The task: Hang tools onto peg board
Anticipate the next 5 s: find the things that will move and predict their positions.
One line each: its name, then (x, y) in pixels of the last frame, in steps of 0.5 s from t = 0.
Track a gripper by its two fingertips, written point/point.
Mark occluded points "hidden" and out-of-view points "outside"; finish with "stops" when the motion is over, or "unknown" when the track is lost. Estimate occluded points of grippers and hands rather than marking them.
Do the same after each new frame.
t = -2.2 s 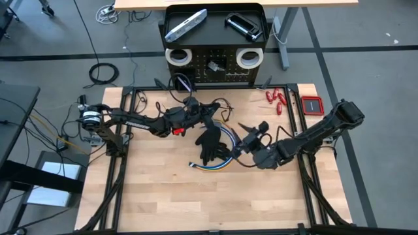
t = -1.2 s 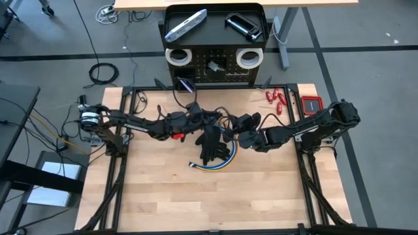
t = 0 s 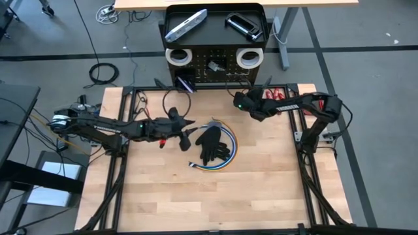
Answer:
thin black coiled cable: (244, 85) (246, 84) (246, 83) (246, 82) (245, 82) (243, 85) (245, 90) (247, 95) (246, 97) (246, 97) (235, 103)
robot's left gripper: (195, 122)/(198, 128) (193, 123)/(195, 129) (192, 123)/(195, 129) (192, 123)/(194, 129) (190, 123)/(192, 129) (173, 117)/(176, 122) (167, 118)/(171, 122) (159, 114)/(164, 118) (160, 114)/(165, 117) (165, 111)/(170, 114) (168, 109)/(172, 114)
robot's right gripper: (250, 94)/(251, 95) (251, 92)/(252, 92) (252, 95)/(252, 95) (253, 90)/(254, 90) (252, 92)/(254, 92) (253, 98)/(261, 97) (249, 103)/(260, 100) (252, 112)/(262, 108) (250, 108)/(259, 104) (242, 111)/(250, 109) (243, 108)/(244, 108)

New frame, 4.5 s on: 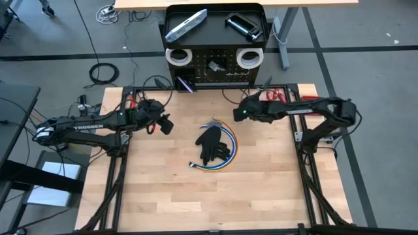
thin black coiled cable: (246, 97) (235, 103) (224, 108) (213, 109) (206, 111) (207, 115) (206, 115) (208, 122) (209, 125) (215, 120) (238, 101)
robot's left gripper: (165, 111)/(170, 114) (168, 109)/(172, 114) (183, 120)/(184, 125) (199, 121)/(200, 126) (206, 113)/(208, 117) (209, 110)/(209, 111) (210, 114)/(211, 115) (212, 124)/(212, 124) (212, 123)/(212, 124) (212, 123)/(212, 124) (205, 121)/(205, 125)
robot's right gripper: (242, 111)/(250, 109) (243, 108)/(244, 108) (229, 122)/(230, 121) (217, 121)/(218, 120) (215, 120)/(215, 119) (216, 122)/(219, 118) (213, 135)/(215, 127) (211, 130)/(211, 129) (216, 128)/(219, 124) (213, 125)/(213, 125) (240, 107)/(241, 106)

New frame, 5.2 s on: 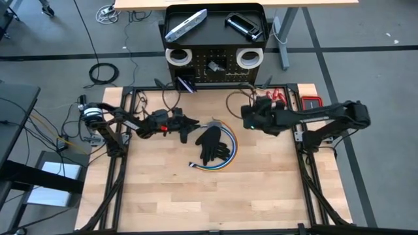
thin black coiled cable: (248, 93) (245, 83) (245, 80) (243, 79) (242, 80) (241, 82) (239, 84) stops
robot's left gripper: (200, 122)/(201, 126) (197, 126)/(199, 130) (196, 126)/(197, 129) (196, 126)/(197, 129) (196, 126)/(197, 130) (195, 123)/(196, 127) (192, 121)/(194, 125) (190, 120)/(192, 125) (191, 118)/(193, 122) (188, 114)/(190, 118) (166, 114)/(170, 117)
robot's right gripper: (257, 97)/(258, 97) (259, 90)/(259, 90) (260, 87)/(260, 87) (259, 89)/(260, 89) (255, 93)/(260, 92) (252, 98)/(263, 95) (247, 97)/(259, 93) (245, 89)/(250, 85) (247, 82)/(252, 79) (246, 88)/(249, 84) (247, 85)/(251, 82)

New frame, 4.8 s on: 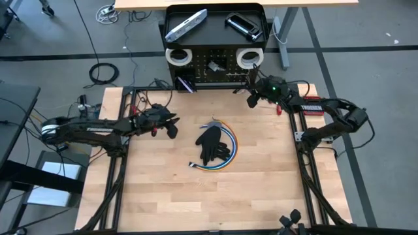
robot's left gripper: (177, 115)/(180, 118) (159, 114)/(163, 116) (156, 118)/(160, 119) (147, 112)/(151, 113) (143, 101)/(148, 102) (141, 102)/(146, 103) (137, 104)/(142, 106) (138, 102)/(143, 104) (142, 114)/(146, 117) (139, 123)/(140, 125) (144, 117)/(147, 118)
robot's right gripper: (247, 88)/(250, 84) (246, 78)/(249, 75) (244, 83)/(248, 80) (247, 95)/(250, 91) (246, 108)/(249, 104) (243, 130)/(244, 125) (244, 152)/(244, 146) (244, 161)/(243, 155) (245, 163)/(244, 156) (245, 163)/(244, 157) (244, 159)/(243, 152)

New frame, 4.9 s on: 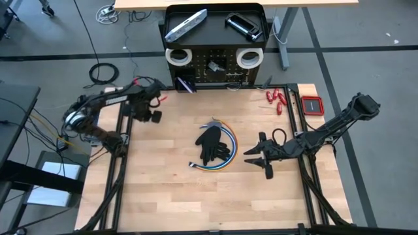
black cable with white tag: (144, 106) (145, 104) (145, 104) (152, 108) (176, 127) (219, 112) (229, 113) (233, 113) (233, 113) (236, 115) (243, 120)
robot's left gripper: (142, 122)/(144, 123) (147, 110)/(151, 110) (147, 108)/(152, 107) (157, 118)/(158, 118) (184, 139)/(184, 139) (222, 122)/(222, 122) (235, 125)/(235, 125) (236, 124)/(236, 124) (236, 122)/(236, 123) (236, 123)/(237, 123) (238, 127)/(239, 129)
robot's right gripper: (244, 160)/(244, 154) (242, 155)/(242, 147) (243, 158)/(243, 149) (245, 160)/(244, 152) (244, 150)/(246, 144) (242, 133)/(246, 126) (236, 125)/(242, 114) (230, 122)/(235, 114) (229, 124)/(235, 115) (230, 124)/(234, 117) (233, 130)/(235, 123)

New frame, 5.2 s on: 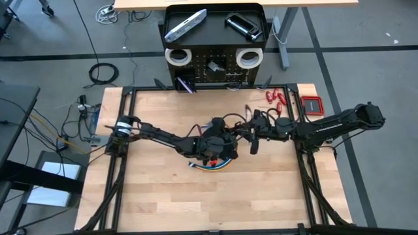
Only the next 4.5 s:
black cable with white tag: (246, 121) (248, 129) (250, 134) (251, 137) (250, 130) (250, 128) (249, 121) (236, 110) (233, 96) (235, 90)
robot's left gripper: (239, 127)/(240, 130) (231, 134)/(232, 139) (245, 138)/(245, 143) (238, 140)/(238, 145) (244, 130)/(245, 142) (249, 129)/(250, 140) (248, 129)/(249, 133) (236, 119)/(238, 124) (234, 107)/(236, 111) (234, 103)/(235, 107)
robot's right gripper: (234, 130)/(235, 126) (240, 139)/(240, 138) (247, 152)/(246, 150) (245, 149)/(244, 147) (242, 141)/(241, 140) (242, 140)/(241, 138) (242, 138)/(240, 133) (252, 138)/(252, 129) (253, 131)/(255, 123) (254, 142)/(256, 134)

